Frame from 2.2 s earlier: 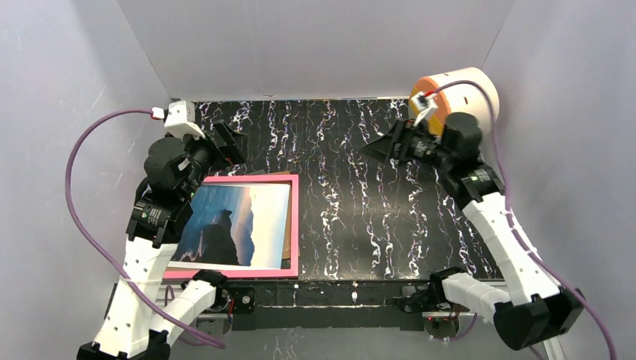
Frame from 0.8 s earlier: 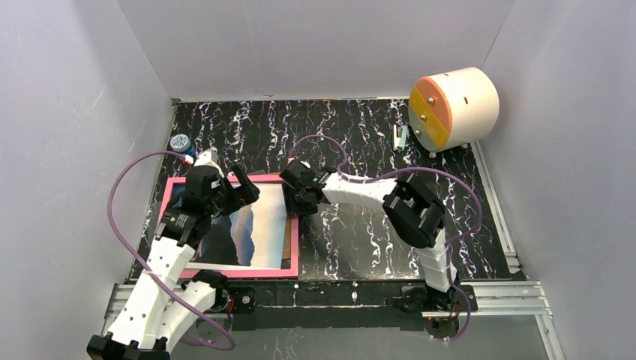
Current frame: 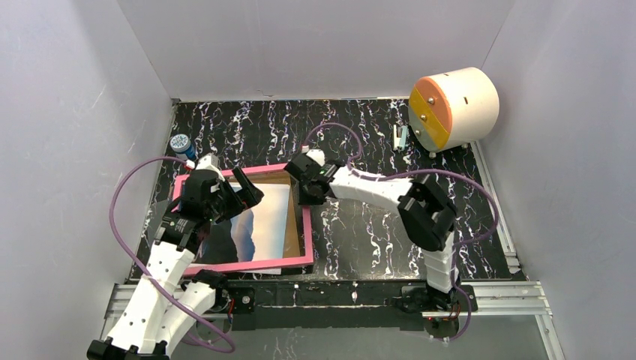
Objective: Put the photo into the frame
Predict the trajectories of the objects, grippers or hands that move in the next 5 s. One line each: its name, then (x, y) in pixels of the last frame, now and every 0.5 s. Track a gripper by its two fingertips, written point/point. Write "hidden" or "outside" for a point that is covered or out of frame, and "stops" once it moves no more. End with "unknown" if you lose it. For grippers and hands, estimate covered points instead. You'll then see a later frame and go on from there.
pink picture frame: (238, 219) (295, 182) (304, 189) (310, 193) (310, 192) (310, 191) (309, 189) (309, 185) (311, 183) (308, 176) (305, 167)
robot's left gripper: (239, 205)/(262, 191) (243, 206)/(265, 191) (237, 204)/(260, 188) (225, 199)/(248, 181) (215, 202)/(238, 182) (220, 201)/(243, 182) (248, 214)/(267, 196) (266, 205)/(271, 198) (269, 196)/(271, 191) (269, 193)/(271, 188) (256, 186)/(271, 163)
robot's right gripper: (302, 202)/(310, 202) (353, 191)/(360, 194) (364, 193)/(386, 204) (314, 208)/(335, 200) (294, 246)/(304, 234) (295, 239)/(299, 235) (289, 229)/(293, 224) (285, 223)/(289, 219) (279, 215)/(290, 205) (289, 216)/(295, 208) (283, 201)/(290, 193)

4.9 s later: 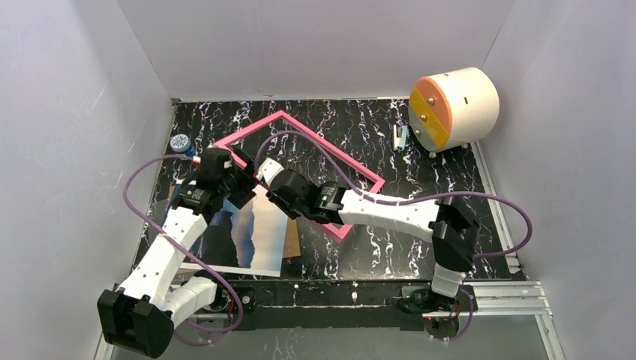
pink picture frame: (305, 169) (304, 150) (320, 140) (343, 133) (361, 133) (370, 136) (374, 138) (380, 140) (382, 145) (368, 155) (350, 165)
robot's left gripper: (258, 191)/(271, 169) (244, 142)/(263, 123) (239, 153)/(260, 134) (255, 180)/(274, 162) (264, 184)/(282, 166) (275, 187)/(293, 170) (277, 185)/(294, 168) (278, 189)/(296, 172) (280, 190)/(298, 174) (279, 191)/(298, 176) (271, 194)/(292, 180)
robot's right gripper: (285, 204)/(292, 197) (285, 178)/(292, 172) (288, 138)/(296, 137) (323, 116)/(328, 121) (363, 102)/(365, 109) (368, 112)/(370, 121) (375, 110)/(383, 122) (387, 115)/(394, 120) (399, 123)/(408, 127) (392, 144)/(397, 147) (380, 154)/(384, 157)

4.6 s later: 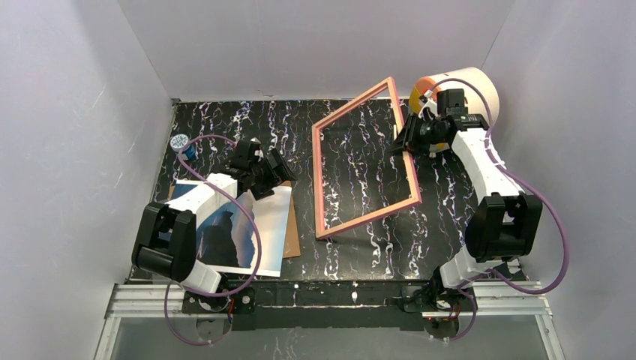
pink picture frame: (360, 160) (347, 167) (344, 174) (342, 182) stops
robot's left gripper: (277, 191)/(296, 177) (269, 196)/(290, 182) (269, 195)/(290, 181) (271, 196)/(292, 183) (273, 195)/(295, 182) (250, 189)/(272, 177) (242, 220)/(262, 207) (242, 219)/(263, 207) (244, 227)/(261, 217) (247, 227)/(260, 219) (246, 216)/(260, 208)
robot's right gripper: (388, 150)/(393, 153) (376, 157)/(381, 160) (370, 166)/(383, 173) (379, 181)/(395, 187) (387, 177)/(406, 182) (311, 190)/(324, 192) (276, 220)/(289, 222) (280, 225)/(293, 226) (283, 223)/(293, 224) (282, 217)/(287, 218) (277, 205)/(283, 208)

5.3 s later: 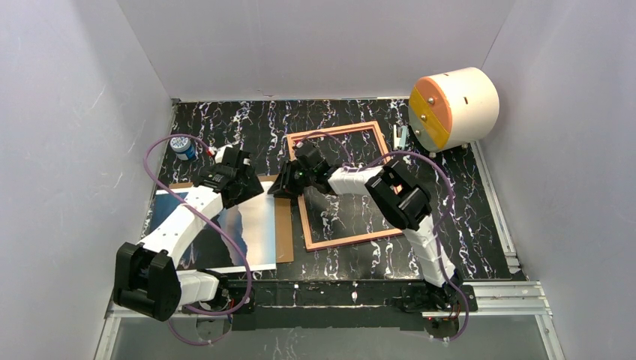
seascape photo: (214, 228) (209, 226) (209, 226) (209, 225) (213, 224) (222, 221) (230, 219) stops
brown backing board: (227, 223) (227, 223) (227, 223) (227, 223) (229, 222) (235, 218) (240, 216) stops
robot's left gripper: (241, 199)/(257, 190) (237, 215)/(253, 207) (240, 223)/(251, 217) (242, 232)/(250, 226) (243, 231)/(250, 226) (264, 220)/(269, 215) (252, 213)/(267, 202) (242, 226)/(258, 217) (245, 228)/(257, 221) (245, 227)/(258, 219) (244, 224)/(262, 215)
robot's right gripper: (268, 192)/(274, 195) (258, 184)/(265, 186) (271, 198)/(281, 200) (268, 236)/(279, 237) (267, 241)/(278, 244) (275, 220)/(287, 222) (288, 223)/(302, 225) (297, 226)/(313, 228) (299, 231)/(310, 232) (308, 236)/(310, 236) (310, 239)/(310, 239)

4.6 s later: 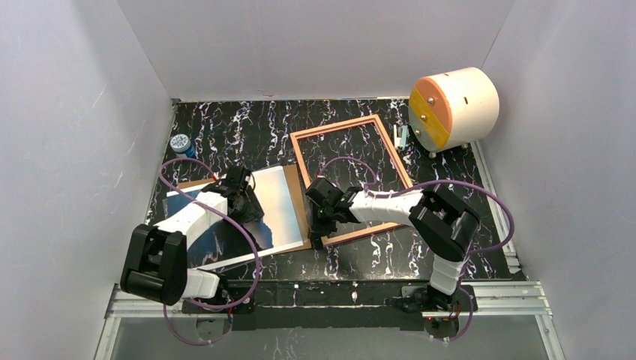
seascape photo: (231, 219) (231, 219) (231, 219) (228, 214) (220, 203) (212, 199) stops
brown backing board: (240, 216) (240, 216) (240, 216) (237, 209) (227, 195) (219, 191) stops
robot's left gripper: (244, 227)/(260, 218) (244, 219)/(262, 210) (224, 199)/(245, 188) (224, 169)/(246, 160) (212, 172)/(234, 162) (211, 190)/(229, 181) (210, 197)/(221, 191) (211, 197)/(222, 191) (211, 197)/(222, 191) (198, 190)/(221, 180) (183, 173)/(206, 163)
robot's right gripper: (309, 236)/(310, 236) (311, 238)/(311, 238) (287, 250)/(300, 252) (277, 246)/(292, 251) (273, 196)/(286, 199) (268, 190)/(282, 194) (248, 225)/(258, 229) (237, 217)/(247, 225) (236, 218)/(244, 226) (242, 219)/(250, 226) (251, 222)/(259, 228)

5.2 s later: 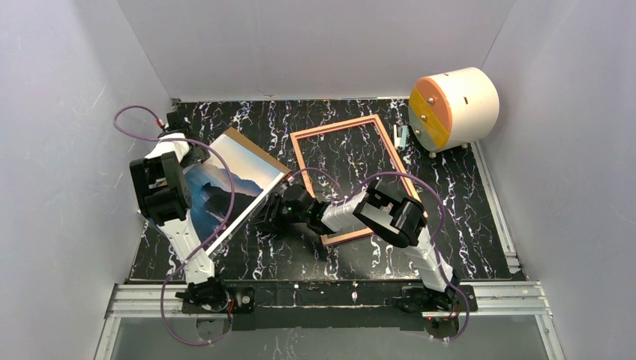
seascape photo: (212, 199) (212, 199) (212, 199) (217, 205) (218, 206) (218, 206) (218, 206) (218, 206) (218, 206) (219, 205) (225, 207)
robot's left gripper: (178, 174)/(200, 162) (179, 174)/(200, 161) (180, 178)/(199, 161) (182, 186)/(198, 166) (184, 189)/(199, 168) (184, 189)/(199, 168) (184, 189)/(199, 168) (184, 189)/(199, 168) (184, 189)/(199, 168) (184, 189)/(199, 168) (192, 199)/(210, 179)
robot's right gripper: (251, 223)/(259, 229) (252, 224)/(261, 230) (253, 225)/(262, 231) (246, 225)/(255, 231) (245, 232)/(252, 236) (244, 230)/(250, 235) (247, 225)/(253, 229) (252, 221)/(255, 223) (251, 220)/(254, 222) (244, 214)/(247, 216) (262, 213)/(262, 213)

